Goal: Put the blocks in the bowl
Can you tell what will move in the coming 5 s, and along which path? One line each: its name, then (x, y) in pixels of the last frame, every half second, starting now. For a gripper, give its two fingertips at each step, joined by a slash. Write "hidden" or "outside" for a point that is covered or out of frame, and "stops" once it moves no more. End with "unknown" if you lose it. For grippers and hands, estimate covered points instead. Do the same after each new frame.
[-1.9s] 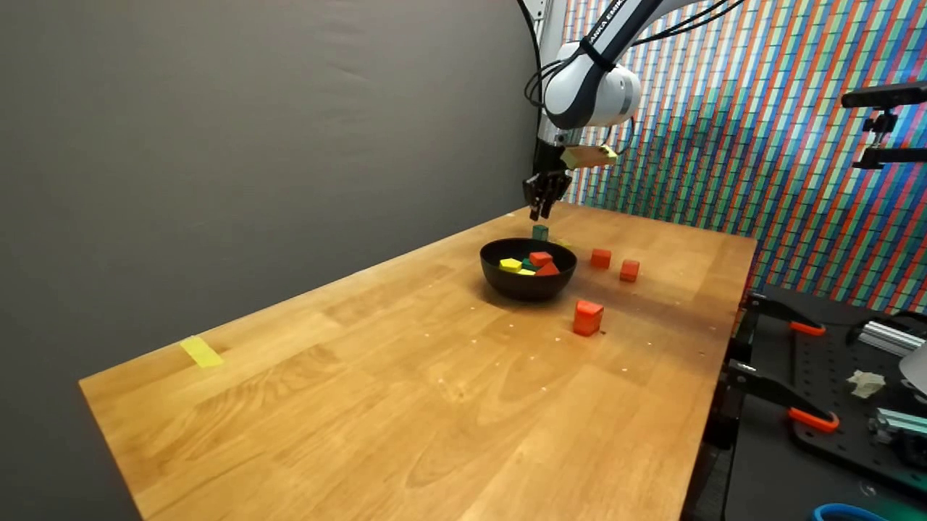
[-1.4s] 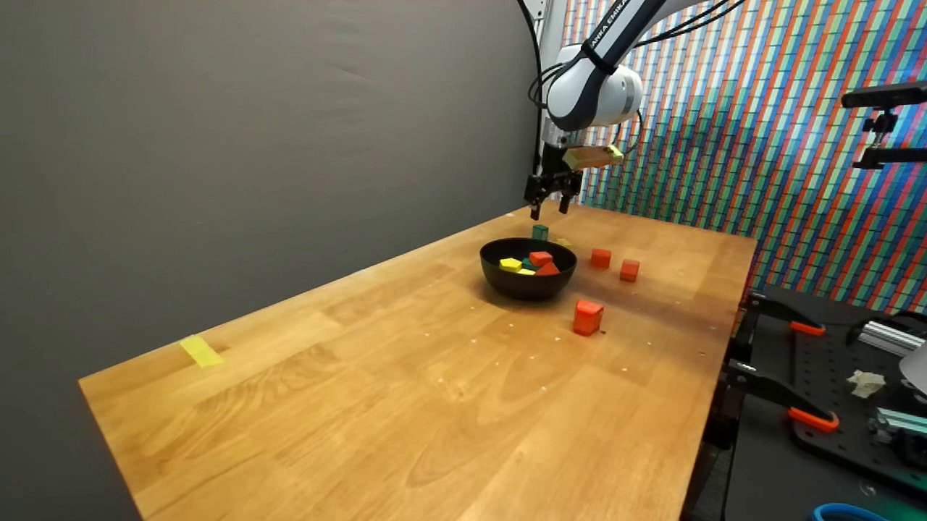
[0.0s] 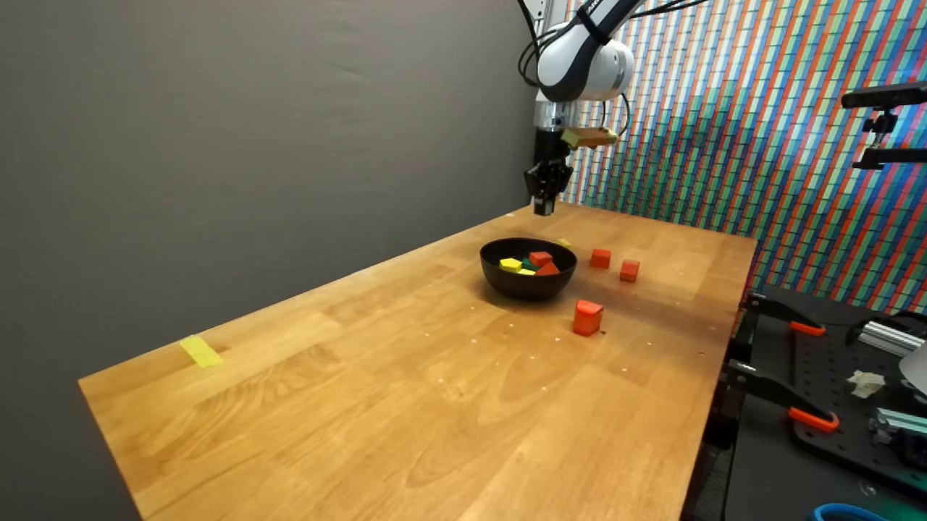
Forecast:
red cube: (587, 317) (587, 317) (587, 317) (587, 317) (587, 317) (587, 317) (587, 316) (589, 314) (591, 313) (564, 281) (538, 249)
gripper: (549, 212)/(541, 214) (524, 198)/(518, 198) (536, 239)/(525, 240) (570, 207)/(550, 206) (625, 231)/(609, 231) (624, 258)/(607, 262) (615, 285)/(600, 295) (604, 310)/(592, 321) (597, 312)/(591, 318) (587, 240)/(582, 246) (544, 218)/(537, 222)

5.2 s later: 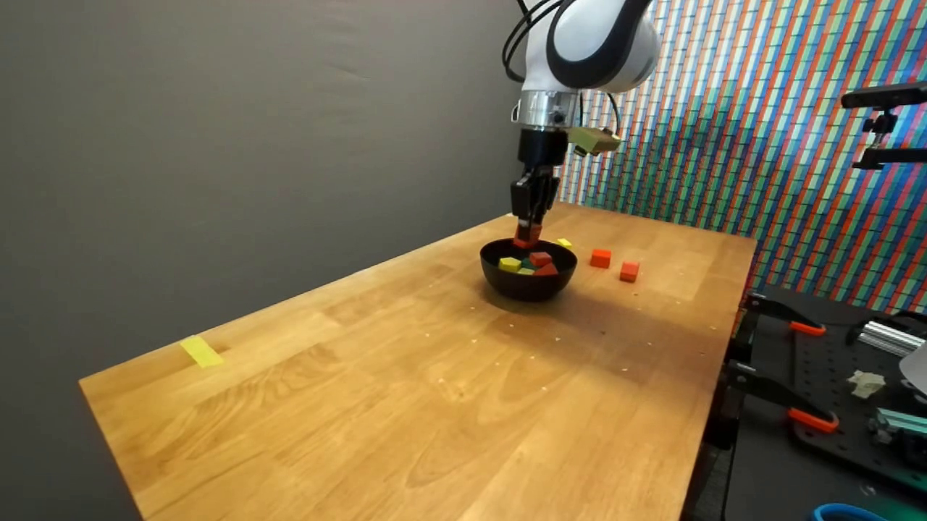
red cube: (527, 236) (516, 241) (504, 247) (494, 252) stops
yellow block: (565, 246) (565, 246) (565, 246) (565, 246) (565, 246) (566, 246) (560, 236) (529, 212) (509, 218) (521, 230) hidden
gripper: (533, 235)/(524, 239) (508, 243)/(495, 248) (548, 201)/(523, 205) (594, 204)/(566, 208) (587, 231)/(558, 236) (575, 247)/(560, 250) (564, 249)/(557, 249) (528, 208)/(522, 210) (513, 224)/(508, 226) (531, 236)/(520, 241) (552, 199)/(530, 207)

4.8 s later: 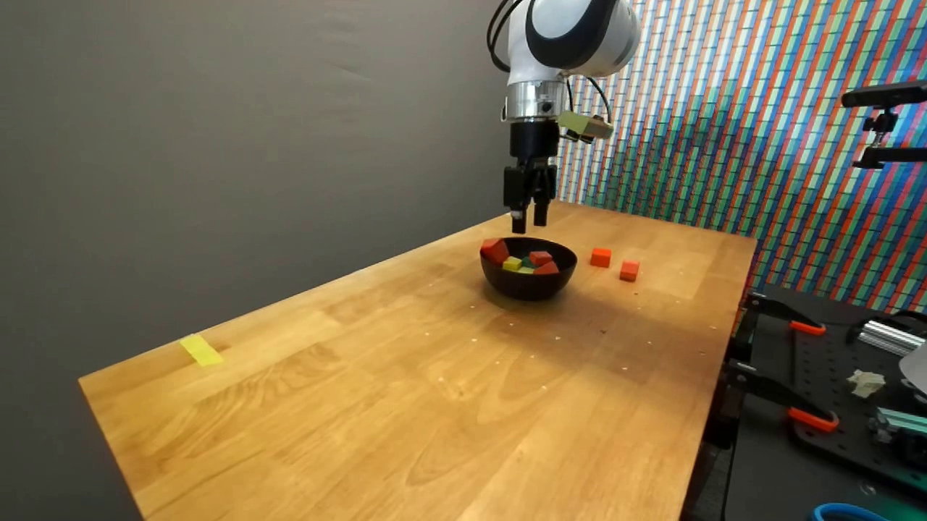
gripper: (539, 227)/(521, 235) (579, 172)/(559, 183) (575, 189)/(554, 199) (564, 219)/(543, 227) (563, 230)/(543, 239) (556, 244)/(543, 251) (558, 244)/(551, 247) (537, 203)/(531, 207) (530, 224)/(522, 231) (577, 191)/(562, 205) (607, 191)/(595, 206)

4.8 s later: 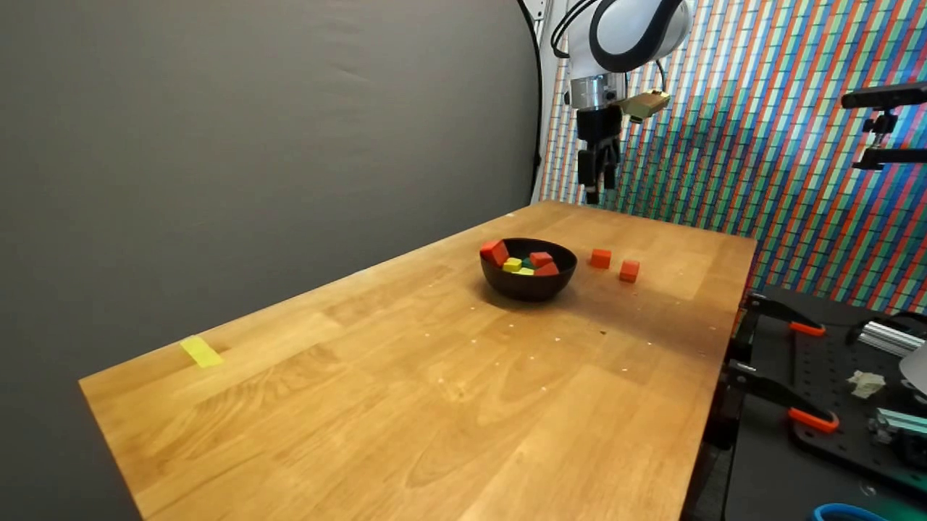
red cube: (601, 258) (601, 258) (601, 258) (601, 258) (601, 258) (592, 248) (558, 194) (540, 211) (544, 233) (534, 246) (520, 269)
gripper: (608, 189)/(594, 203) (599, 191)/(596, 204) (602, 204)/(602, 219) (608, 234)/(606, 248) (612, 256)/(609, 265) (603, 252)/(601, 259) (566, 197)/(566, 205) (549, 213)/(551, 222) (555, 237)/(559, 243) (544, 239)/(550, 244) (538, 214)/(546, 228)

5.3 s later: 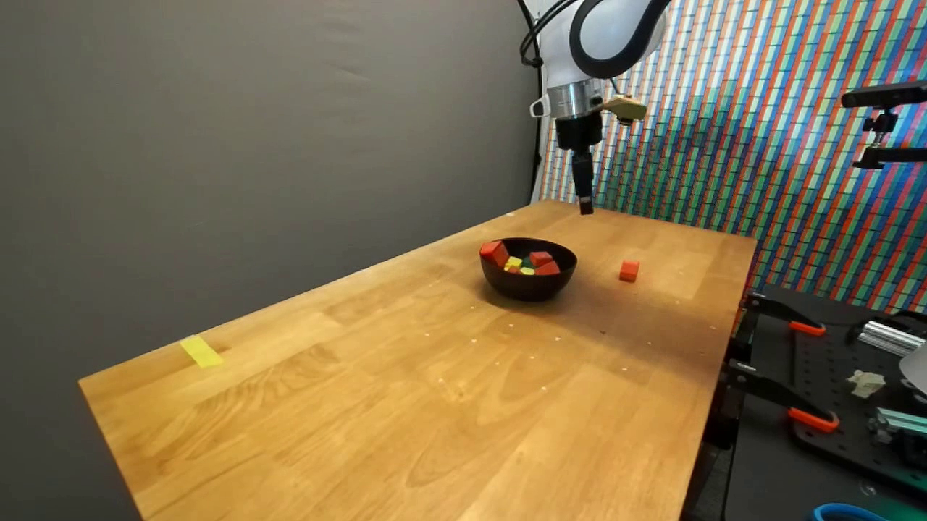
gripper: (586, 198)/(587, 214) (615, 209)/(609, 225) (612, 223)/(600, 241) (628, 217)/(633, 235) (633, 228)/(640, 246) (624, 249)/(632, 265) (638, 270)/(647, 282) (638, 273)/(642, 277) (630, 257)/(642, 270) (623, 253)/(644, 267) (628, 266)/(650, 276)

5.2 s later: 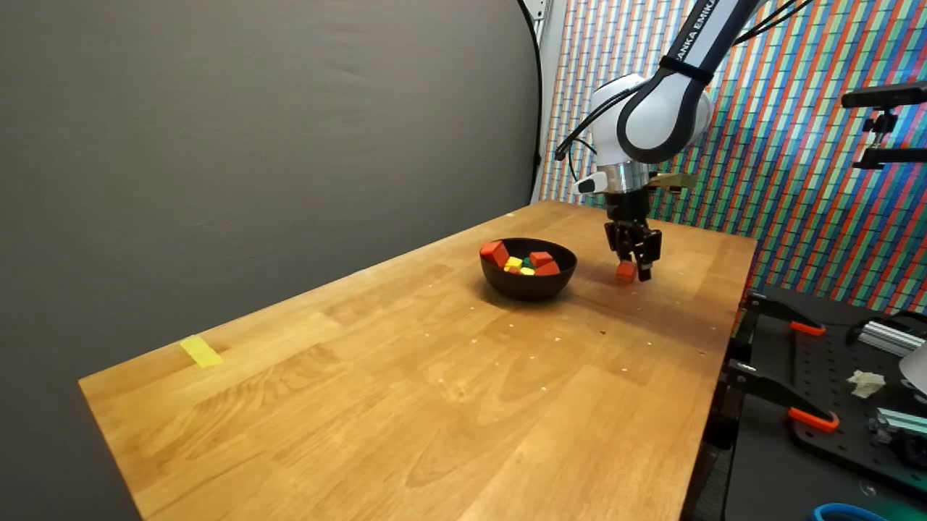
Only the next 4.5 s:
red cube: (626, 272) (613, 262) (587, 210) (545, 169) (533, 185) (503, 182) (508, 197) (525, 223) (543, 250) (556, 271)
gripper: (627, 272)/(645, 280) (619, 274)/(631, 279) (587, 210)/(598, 216) (547, 167)/(557, 173) (542, 185)/(550, 189) (509, 182)/(518, 186) (513, 201)/(522, 206) (534, 231)/(548, 235) (529, 219)/(560, 226) (557, 117)/(595, 127)

